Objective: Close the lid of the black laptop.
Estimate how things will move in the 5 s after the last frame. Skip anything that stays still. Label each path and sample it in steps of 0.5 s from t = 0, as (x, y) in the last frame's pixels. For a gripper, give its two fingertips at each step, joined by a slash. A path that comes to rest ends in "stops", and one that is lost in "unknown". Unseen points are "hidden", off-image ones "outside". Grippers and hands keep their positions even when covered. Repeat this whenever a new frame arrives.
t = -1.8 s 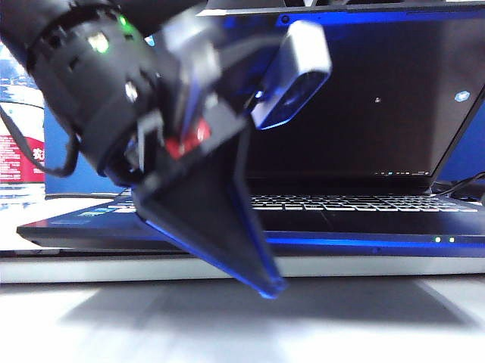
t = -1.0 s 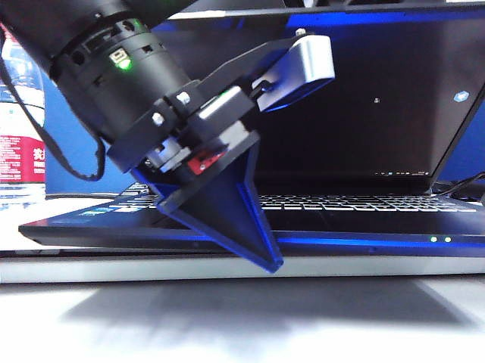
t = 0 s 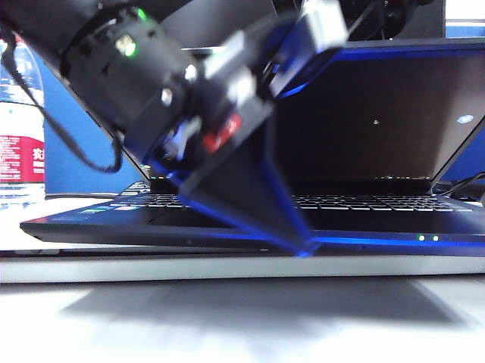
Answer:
black laptop: (278, 148) (278, 148) (278, 149) (278, 154) (276, 163) (275, 171) (274, 175) (275, 171) (275, 172) (274, 178) (273, 183)
robot's left gripper: (316, 254)/(316, 254) (373, 224)/(373, 224) (392, 193)/(392, 193) (405, 179)/(405, 179) (414, 168)/(414, 168) (415, 166)/(415, 166) (427, 146)/(427, 146) (468, 55)/(468, 55) outside outside outside
robot's right gripper: (296, 88)/(297, 89) (295, 89)/(295, 90) (299, 93)/(300, 94) (309, 105)/(309, 106) (335, 129)/(336, 130) (352, 140)/(353, 140) (367, 147)/(367, 147) (391, 152)/(392, 153) (392, 154)/(393, 154) (397, 157)/(398, 157) (397, 157)/(398, 157)

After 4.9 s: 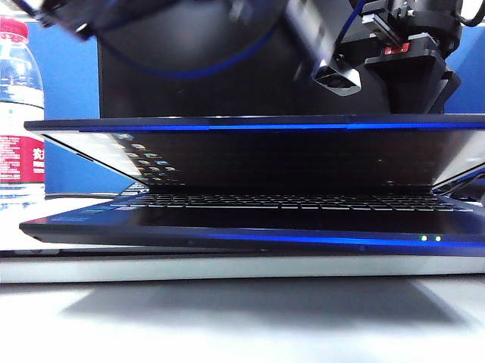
black laptop: (273, 183) (273, 183) (272, 187) (270, 209) (269, 218) stops
robot's left gripper: outside outside (342, 65)/(342, 65) (293, 181)/(293, 181) (298, 176)/(298, 176) (258, 192)/(258, 192) (200, 189)/(200, 189) stops
robot's right gripper: (397, 157)/(398, 157) (396, 157)/(397, 157) (396, 156)/(396, 157) (395, 156)/(396, 156) (373, 151)/(374, 152) (352, 149)/(353, 149) (326, 141)/(326, 142) stops

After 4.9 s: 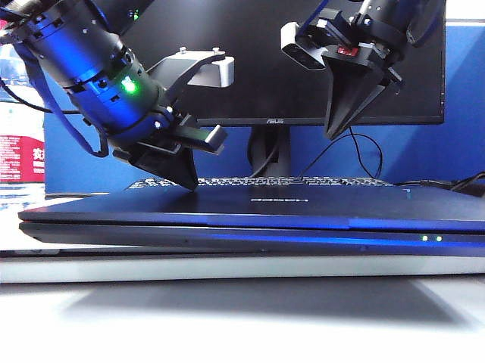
robot's left gripper: (200, 188)/(200, 188) (204, 183)/(204, 183) (203, 184)/(203, 184) (187, 82)/(187, 82) outside outside outside outside outside stops

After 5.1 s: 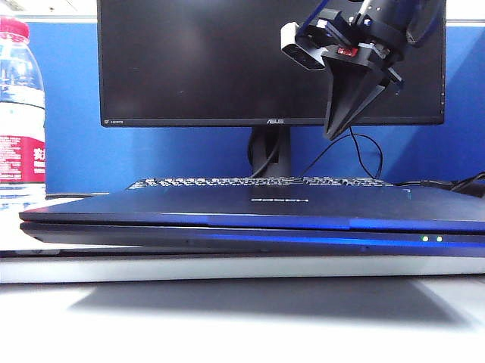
robot's right gripper: (325, 141)/(326, 142) (325, 141)/(326, 142) (325, 141)/(326, 142) (325, 141)/(326, 142) (325, 141)/(326, 141) outside outside stops

